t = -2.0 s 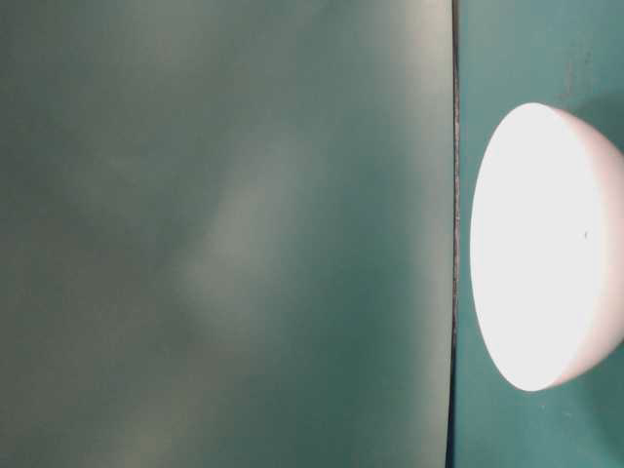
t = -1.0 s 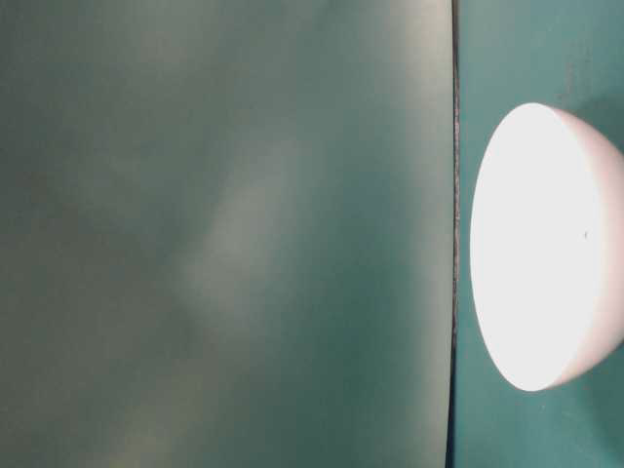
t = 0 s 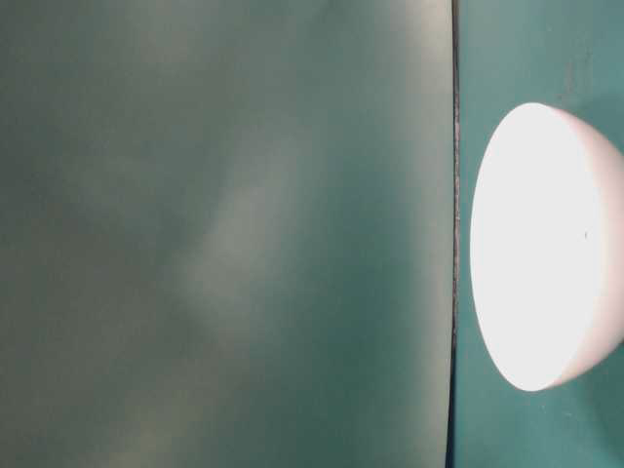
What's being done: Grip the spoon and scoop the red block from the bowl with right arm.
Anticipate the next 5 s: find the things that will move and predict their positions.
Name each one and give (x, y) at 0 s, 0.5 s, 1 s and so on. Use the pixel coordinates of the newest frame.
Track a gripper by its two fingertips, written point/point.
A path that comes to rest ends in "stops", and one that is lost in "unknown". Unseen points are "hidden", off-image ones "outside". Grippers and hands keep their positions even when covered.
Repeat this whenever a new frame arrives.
red plastic spoon: hidden hidden hidden hidden hidden (473, 73) (384, 108) (384, 147) (469, 146) (519, 138) (534, 200)
robot's right gripper: outside outside outside outside outside outside outside (314, 111)/(339, 91) (374, 115)/(388, 91) (453, 113)/(453, 92) (501, 170)/(495, 145)

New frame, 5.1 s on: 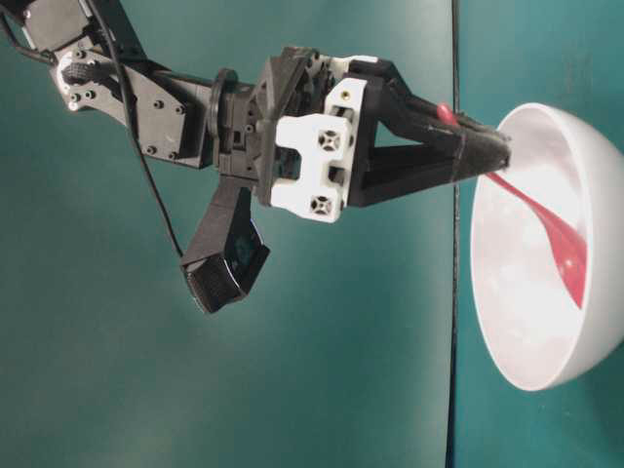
red plastic spoon: (538, 216) (529, 176) (520, 143) (520, 148) (540, 166) (542, 168) (544, 170) (533, 205) (522, 243) (514, 250) (488, 252)
red block: hidden hidden hidden hidden (597, 277) (589, 275) (582, 272) (569, 308) (555, 345) (546, 347) (514, 335)
robot's right gripper: (502, 180)/(497, 154) (469, 127)/(463, 111) (468, 95)/(461, 84) (471, 98)/(464, 87) (503, 130)/(492, 117) (510, 167)/(497, 149) (506, 126)/(493, 112) (500, 160)/(489, 143) (487, 201)/(481, 178) (489, 215)/(485, 190) (468, 215)/(468, 189)

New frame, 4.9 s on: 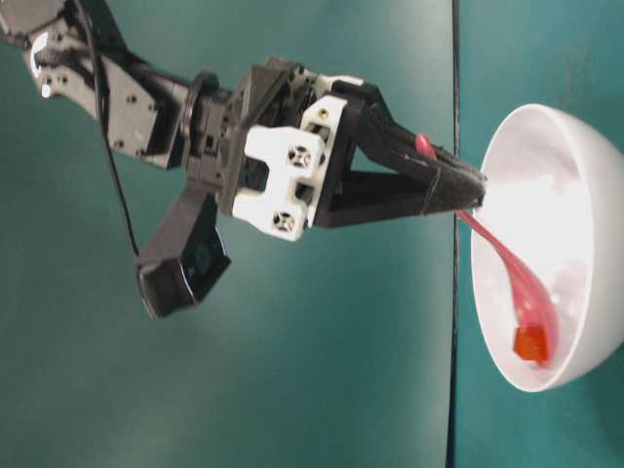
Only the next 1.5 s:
red plastic spoon: (502, 257) (416, 222) (262, 208) (240, 204)
red block: (531, 343) (424, 294) (259, 281) (235, 278)
robot's right gripper: (470, 221)/(470, 195) (439, 154)/(444, 137) (224, 137)/(259, 129) (208, 133)/(245, 126)

